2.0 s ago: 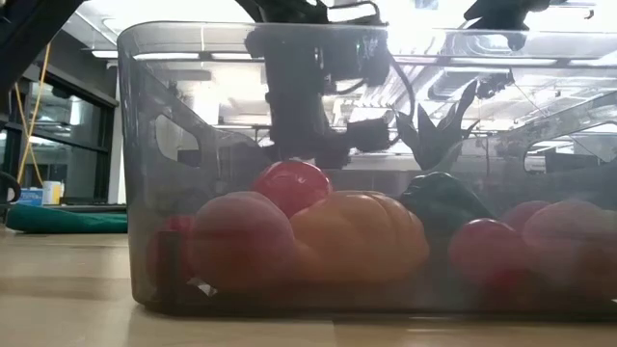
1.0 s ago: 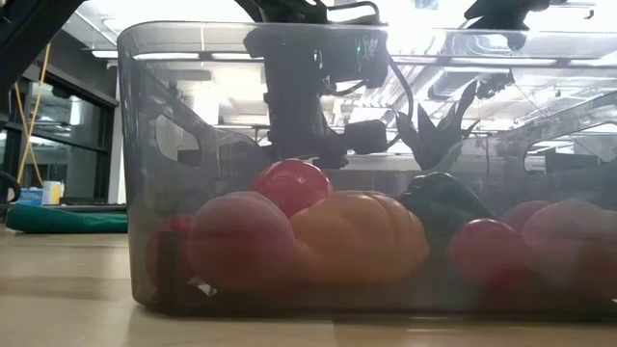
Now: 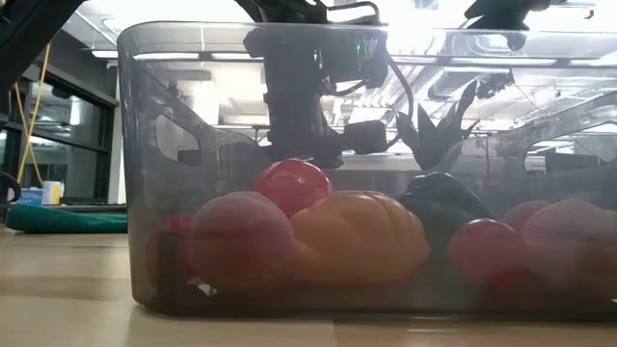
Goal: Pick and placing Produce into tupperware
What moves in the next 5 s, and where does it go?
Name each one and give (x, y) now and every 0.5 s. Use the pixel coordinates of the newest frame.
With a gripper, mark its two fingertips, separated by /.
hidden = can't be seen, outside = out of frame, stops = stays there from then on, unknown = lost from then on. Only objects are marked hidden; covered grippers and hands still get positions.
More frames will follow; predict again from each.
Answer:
dark red round fruit: hidden hidden (332, 141) (345, 53) hidden hidden (343, 29) (364, 90) (363, 96) (364, 163) (335, 191)
robot's left gripper: (299, 228)/(312, 227) (309, 221)/(322, 220) (326, 154)/(338, 151) (346, 58)/(354, 48) outside outside (334, 61)/(351, 43) (341, 127)/(361, 115) (344, 126)/(365, 114) (343, 128)/(373, 109) (337, 129)/(396, 90)
robot's right gripper: (464, 19)/(461, 35) (464, 19)/(461, 35) (464, 18)/(461, 35) (472, 8)/(469, 25) (475, 14)/(473, 31) (476, 13)/(473, 30) (476, 12)/(473, 30) (478, 10)/(475, 28) (478, 10)/(475, 28) (478, 10)/(475, 28) (481, 5)/(476, 25)

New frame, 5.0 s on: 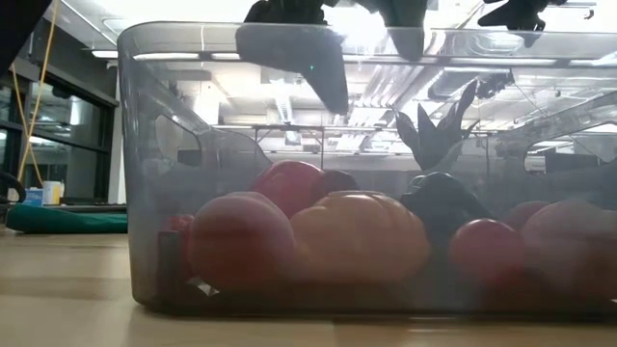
robot's left gripper: (337, 129)/(396, 90) (326, 31)/outside outside outside outside outside outside outside outside outside outside
robot's right gripper: (481, 5)/(476, 25) (481, 3)/(476, 24) outside/(469, 9) outside/(464, 17) (456, 1)/(461, 21) (455, 7)/(460, 26) (451, 13)/(458, 31) (450, 17)/(458, 34) stops

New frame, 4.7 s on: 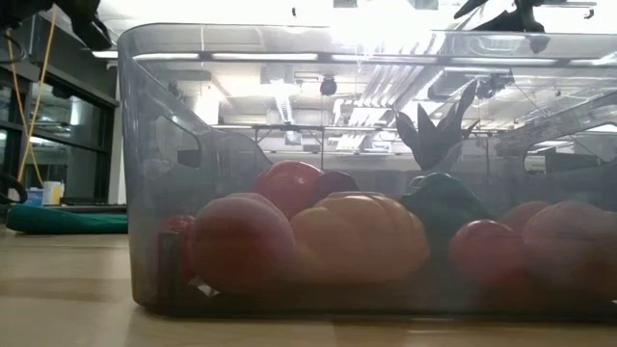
robot's left gripper: outside (150, 43)/(138, 6) (114, 21)/outside (56, 1)/outside (73, 37)/outside (67, 36)/outside (68, 36)/outside (68, 31)/outside (143, 69)/(110, 45) (160, 82)/(141, 62) (162, 84)/(144, 65)
robot's right gripper: (451, 20)/(459, 37) (453, 23)/(461, 39) (453, 22)/(461, 39) (454, 26)/(463, 43) (455, 27)/(463, 44) (457, 30)/(466, 46) (453, 23)/(462, 40) outside/(451, 16) (453, 5)/(457, 25) outside/(455, 1) outside/(478, 12)

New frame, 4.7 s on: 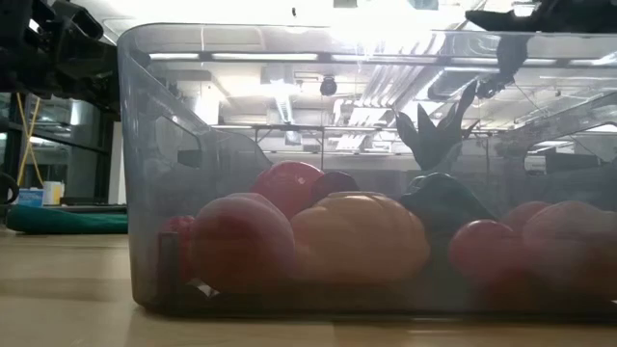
robot's right gripper: outside/(463, 11) outside/(486, 6) outside/(485, 11) outside/(486, 20) outside/(491, 17) (505, 49)/(486, 66) (501, 102)/(484, 113) (501, 113)/(484, 123) (499, 124)/(487, 140) stops

